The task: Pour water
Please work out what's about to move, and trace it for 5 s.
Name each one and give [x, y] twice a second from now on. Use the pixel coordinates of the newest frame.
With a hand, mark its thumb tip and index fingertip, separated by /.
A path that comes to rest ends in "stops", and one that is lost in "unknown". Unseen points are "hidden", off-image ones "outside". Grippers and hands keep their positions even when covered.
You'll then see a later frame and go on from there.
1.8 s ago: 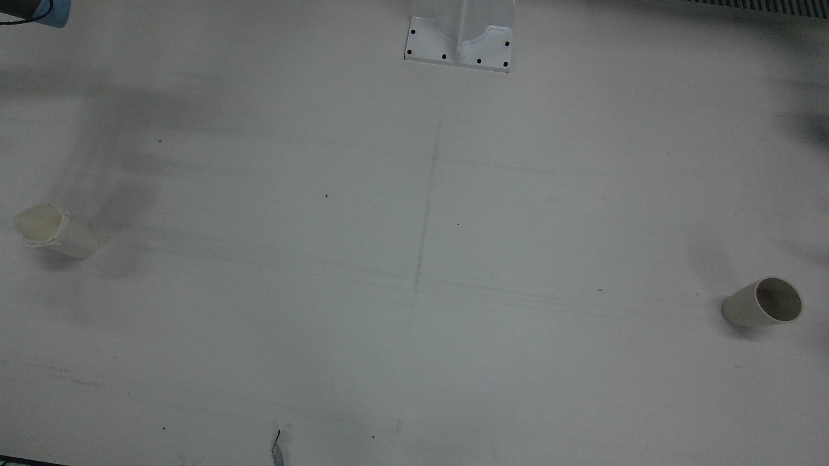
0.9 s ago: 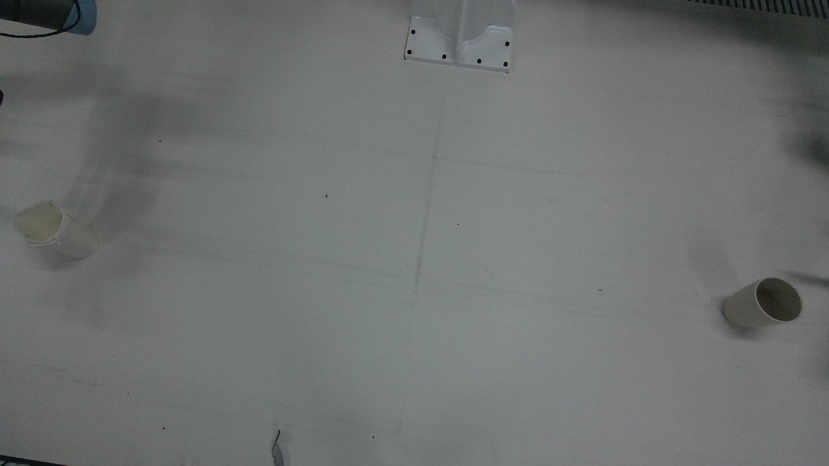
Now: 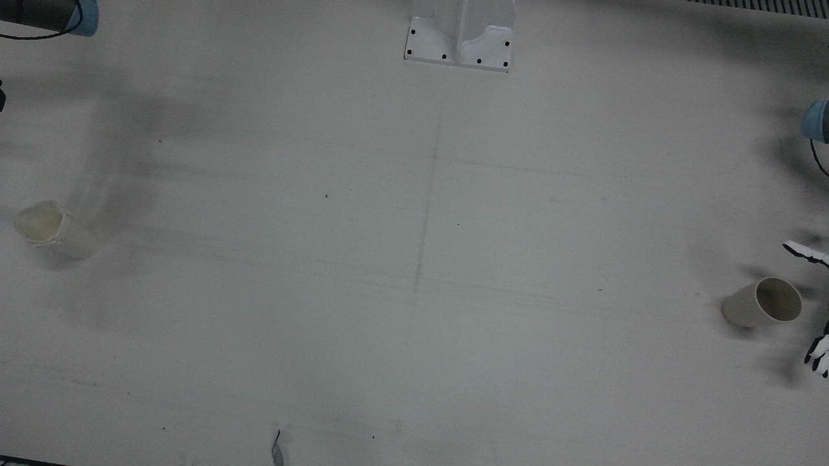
round white cup: [762, 303] [762, 303] [762, 303] [762, 303] [763, 303] [764, 304] [759, 300] [753, 294] stops
left robot hand: outside outside outside outside outside outside outside [25, 205]/[0, 252] [41, 205]/[8, 261] [60, 206]/[17, 269] [74, 212]/[49, 269]
right robot hand: [784, 243]/[806, 360] [758, 259]/[787, 368] [744, 266]/[773, 356] [739, 266]/[763, 329] [736, 272]/[762, 322] [735, 281]/[765, 323] [729, 277]/[761, 319] [723, 271]/[754, 312] stops

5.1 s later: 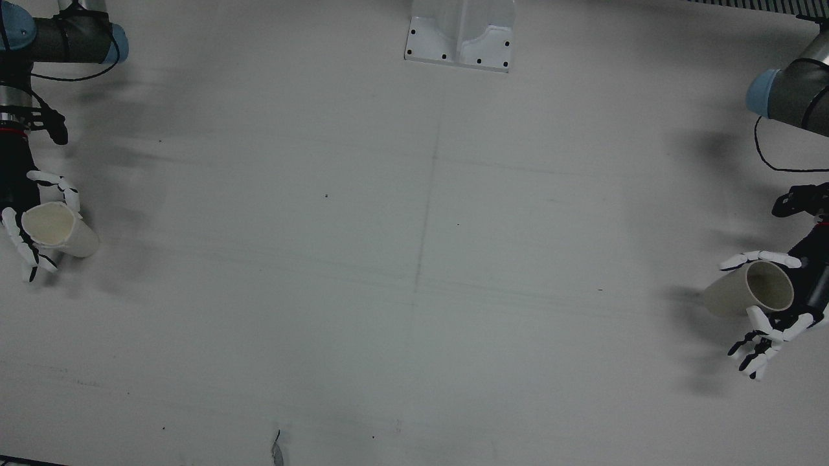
crumpled white paper cup: [61, 230] [46, 223] [30, 216] [41, 197] [68, 170] [99, 145] [251, 156] [320, 162] [255, 164] hidden hidden
round white cup: [749, 290] [739, 284] [729, 278] [655, 259] [545, 233] [438, 208] [412, 195] [400, 188] [409, 193] [496, 231] [585, 270]
left robot hand: [76, 214]/[54, 269] [63, 203]/[47, 254] [49, 193]/[40, 240] [68, 162]/[73, 202] [107, 119]/[128, 150] [149, 79]/[186, 103] [287, 122]/[316, 143] [349, 142]/[378, 170] [288, 122]/[331, 173] outside outside
right robot hand: [720, 267]/[750, 308] [711, 261]/[739, 302] [702, 255]/[728, 296] [630, 236]/[648, 277] [524, 209]/[530, 251] [420, 183]/[415, 225] [398, 167]/[387, 212] [386, 159]/[375, 206] [390, 165]/[386, 208] [476, 206]/[480, 248] [563, 245]/[575, 288]

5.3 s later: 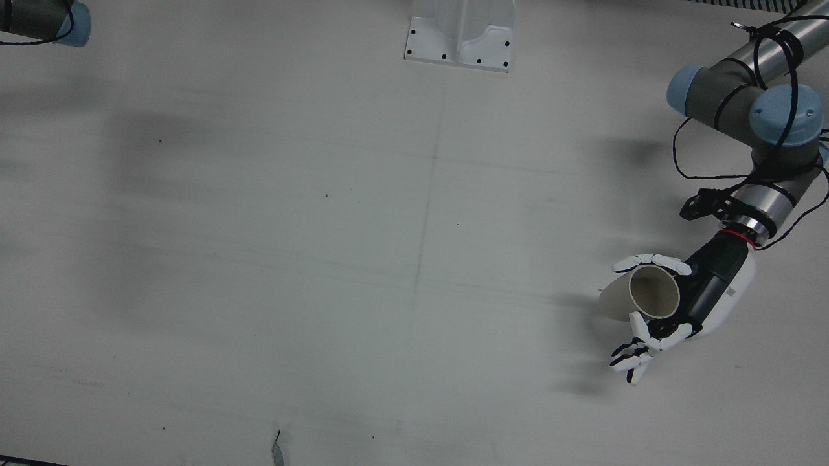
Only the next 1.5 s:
round white cup: [640, 294] [671, 308] [700, 321] [702, 325]
right robot hand: [614, 268]/[633, 313] [645, 284]/[665, 328] [672, 298]/[693, 341] [671, 290]/[695, 343]

